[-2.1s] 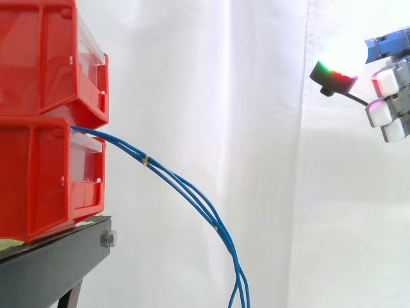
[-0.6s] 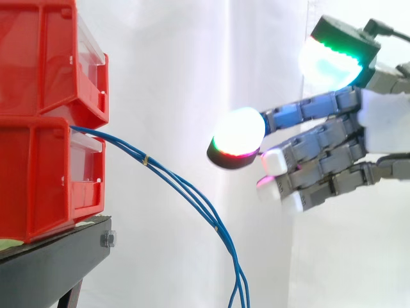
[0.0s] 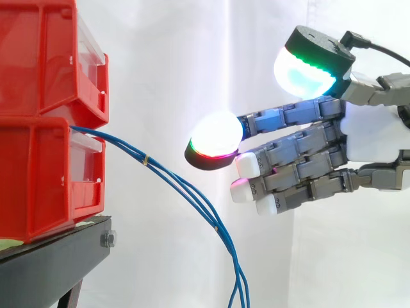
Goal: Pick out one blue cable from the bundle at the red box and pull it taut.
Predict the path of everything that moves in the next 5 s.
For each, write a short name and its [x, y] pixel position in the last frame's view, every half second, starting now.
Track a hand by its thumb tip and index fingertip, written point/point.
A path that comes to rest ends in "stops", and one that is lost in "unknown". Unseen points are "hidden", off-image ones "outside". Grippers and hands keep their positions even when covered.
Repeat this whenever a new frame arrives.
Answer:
blue cable: [188, 191] [188, 191] [188, 191] [188, 191] [188, 191] [190, 190] [196, 187] [201, 183] [204, 180] [200, 179] [195, 180]
blue cable: [192, 187] [192, 187] [192, 187] [192, 187] [192, 187] [193, 186] [198, 184] [205, 179] [211, 176] [207, 176] [197, 179]
blue cable: [184, 194] [184, 194] [184, 194] [184, 194] [184, 194] [185, 194] [191, 191] [198, 185] [202, 182] [198, 181] [192, 182]
five-fingered robot hand with glowing fingertips: [298, 79]/[215, 134] [230, 143]/[156, 200] [224, 150]/[146, 209] [217, 156]/[139, 216] [211, 155]/[136, 212] [203, 146]/[137, 195] [198, 151]/[139, 187] [196, 157]/[147, 183] [198, 149]/[153, 183] [194, 149]/[152, 183] [189, 152]/[147, 182]

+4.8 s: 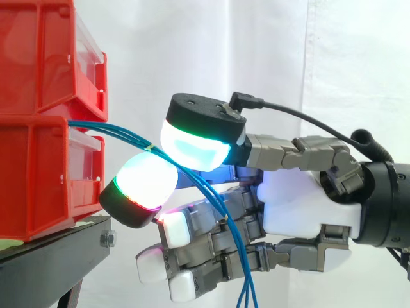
blue cable: [195, 178] [193, 184] [208, 166] [220, 162] [212, 169] [211, 173] [231, 156] [242, 153] [241, 153] [234, 152] [240, 146]
blue cable: [197, 176] [195, 182] [211, 165] [223, 160] [214, 167] [213, 171] [234, 155] [249, 150] [247, 151] [236, 151] [242, 146]
blue cable: [193, 180] [192, 185] [207, 168] [219, 165] [210, 171] [208, 174] [231, 158] [244, 157] [243, 158] [233, 154] [241, 148]
five-fingered robot hand with glowing fingertips: [188, 150]/[146, 180] [189, 155]/[149, 186] [191, 130]/[145, 161] [204, 127]/[151, 162] [208, 140]/[156, 169] [215, 148]/[161, 173] [227, 128]/[181, 159] [232, 101]/[186, 161] [248, 120]/[189, 162] [251, 136]/[193, 157] [257, 132]/[198, 151]

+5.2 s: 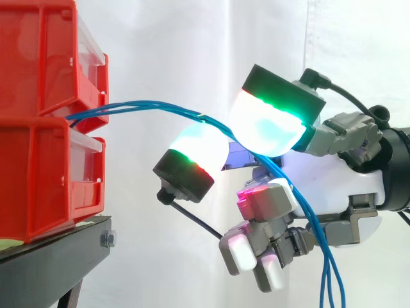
blue cable: [242, 143] [250, 143] [254, 148] [252, 149] [250, 149] [252, 150] [255, 150] [258, 154] [258, 158] [260, 159] [260, 154]
blue cable: [245, 144] [255, 143] [258, 150] [255, 150] [252, 151] [255, 151] [259, 152] [261, 155] [261, 159] [261, 161] [264, 163]
blue cable: [243, 146] [253, 146] [258, 153] [258, 155] [258, 157] [260, 157] [263, 156] [264, 159] [261, 163] [255, 162] [244, 172]
five-fingered robot hand with glowing fingertips: [260, 130]/[201, 149] [256, 116]/[200, 153] [244, 119]/[203, 157] [255, 127]/[207, 158] [266, 134]/[210, 158] [265, 129]/[211, 159] [261, 121]/[212, 160] [257, 124]/[214, 164] [261, 135]/[216, 165] [272, 140]/[218, 162] [286, 143]/[219, 162]

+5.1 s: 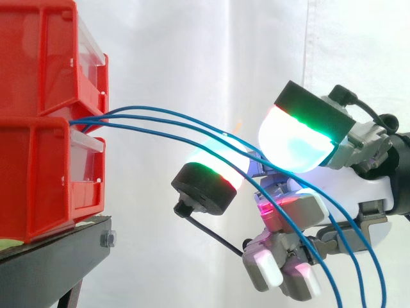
blue cable: [259, 153] [256, 156] [256, 146] [258, 148] [262, 152] [265, 157] [266, 151] [265, 142] [266, 136] [266, 137] [265, 140]
blue cable: [265, 163] [263, 160] [236, 173] [229, 176] [227, 177] [225, 179] [222, 180] [218, 181] [216, 182] stops
blue cable: [242, 174] [232, 178] [193, 184] [184, 187] [183, 189] [182, 192] [183, 192] [186, 192] stops
five-fingered robot hand with glowing fingertips: [289, 144]/[219, 162] [273, 139]/[218, 163] [295, 162]/[221, 158] [288, 157]/[222, 159] [275, 145]/[222, 161] [261, 133]/[222, 164] [280, 133]/[247, 168] [308, 135]/[279, 172] [326, 136]/[298, 176] [334, 140]/[303, 181] [345, 148]/[311, 191]

